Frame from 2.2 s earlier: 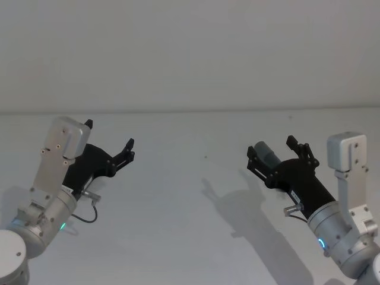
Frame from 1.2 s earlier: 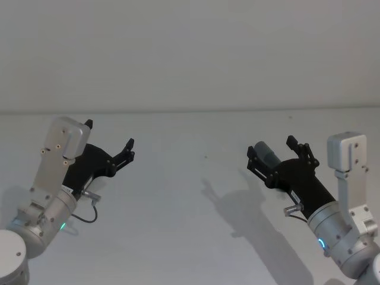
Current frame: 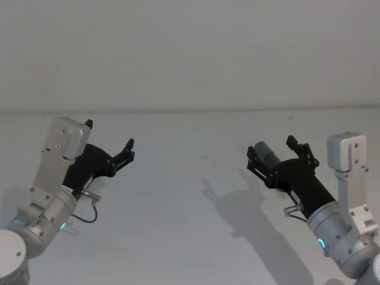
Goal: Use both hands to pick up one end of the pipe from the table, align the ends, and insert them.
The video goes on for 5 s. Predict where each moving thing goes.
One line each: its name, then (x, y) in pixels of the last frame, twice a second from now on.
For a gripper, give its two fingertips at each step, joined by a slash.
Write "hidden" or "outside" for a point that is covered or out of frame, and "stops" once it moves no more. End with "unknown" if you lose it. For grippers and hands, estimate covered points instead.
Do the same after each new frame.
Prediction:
robot's left gripper: (92, 122)/(131, 141) (92, 122)/(131, 141) (92, 122)/(131, 141) (93, 118)/(131, 137) (83, 107)/(120, 122) (72, 101)/(110, 114) (70, 109)/(106, 124) (69, 125)/(104, 139) (69, 140)/(103, 153) (66, 144)/(99, 156) (73, 148)/(104, 160)

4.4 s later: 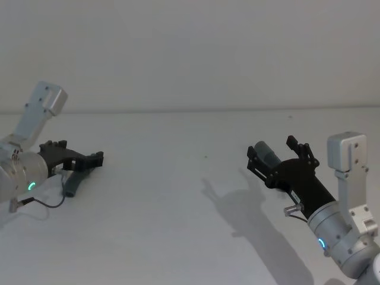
robot's left gripper: (66, 143)/(100, 155) (71, 147)/(103, 160) (74, 144)/(105, 158) (73, 145)/(103, 159) (75, 154)/(106, 168) (74, 160)/(105, 174) (74, 162)/(104, 176) (78, 164)/(100, 174) (83, 167)/(93, 172) stops

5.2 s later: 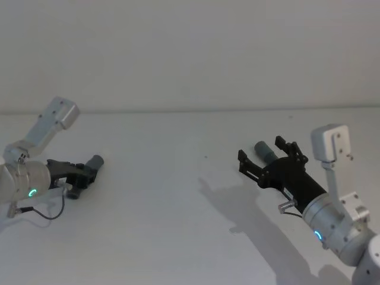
robot's right gripper: (240, 153)/(276, 138) (228, 160)/(260, 143) (232, 160)/(263, 143) (251, 156)/(282, 144) (252, 154)/(282, 146) (253, 153)/(283, 145) (259, 161)/(289, 151) (261, 169)/(290, 158) (262, 171)/(291, 160) (267, 169)/(285, 162) (274, 167)/(280, 164)

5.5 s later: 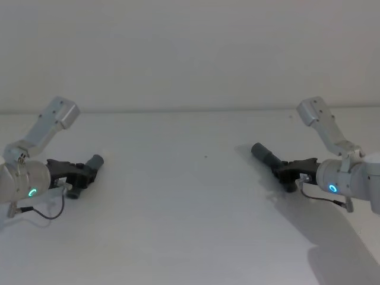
gray hose with white connector: (87, 172) (87, 172) (87, 172) (90, 171) (93, 169) (98, 167) (112, 161) (127, 156) (135, 147) (137, 147) (139, 152)
gray hose with socket end: (275, 166) (275, 166) (275, 166) (275, 166) (275, 166) (275, 166) (276, 163) (281, 151) (288, 139) (298, 137) (300, 137)
robot's left gripper: (83, 167)/(93, 172) (83, 167)/(93, 172) (83, 167)/(93, 172) (83, 167)/(93, 172) (84, 167)/(94, 172) (95, 161)/(104, 166) (111, 154)/(119, 161) (127, 149)/(132, 159) (133, 140)/(137, 152) (136, 139)/(138, 152) (137, 145)/(139, 159)
robot's right gripper: (274, 167)/(280, 164) (274, 167)/(280, 164) (274, 167)/(280, 164) (274, 167)/(280, 164) (274, 167)/(280, 164) (274, 167)/(280, 164) (275, 165)/(281, 162) (280, 152)/(286, 148) (288, 141)/(293, 136) (303, 140)/(307, 133) (307, 141)/(309, 133)

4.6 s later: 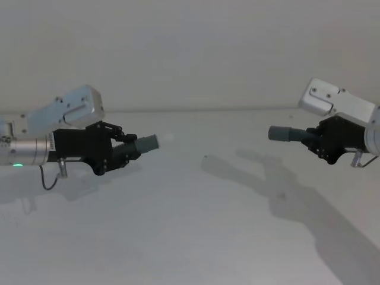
gray hose with socket end: (300, 137) (299, 137) (287, 138) (269, 136) (251, 138) (234, 141) (225, 142) (219, 141) (215, 142) stops
robot's left gripper: (136, 140)/(139, 153) (138, 145)/(139, 159) (142, 144)/(143, 158) stops
robot's right gripper: (305, 141)/(308, 133) (306, 141)/(308, 133) (294, 143)/(295, 135) (274, 140)/(276, 131) (252, 145)/(253, 136) (238, 146)/(239, 137) (231, 145)/(232, 136) (224, 144)/(224, 135) (221, 146)/(221, 137) (217, 147)/(217, 138) (218, 145)/(218, 136)

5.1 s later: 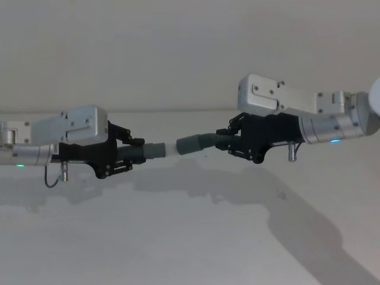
gray hose with socket end: (212, 142) (212, 141) (213, 144) (213, 143) (212, 141) (219, 134) (227, 130) (226, 138) (226, 147) (224, 150) (223, 151)
robot's right gripper: (217, 145)/(218, 136) (218, 144)/(218, 135) (219, 147)/(220, 139) (221, 145)/(222, 137) (216, 143)/(216, 134) (224, 137)/(225, 129) (231, 134)/(232, 126) (226, 143)/(227, 136) (228, 150)/(229, 143) (227, 154)/(227, 147) (225, 155)/(226, 147)

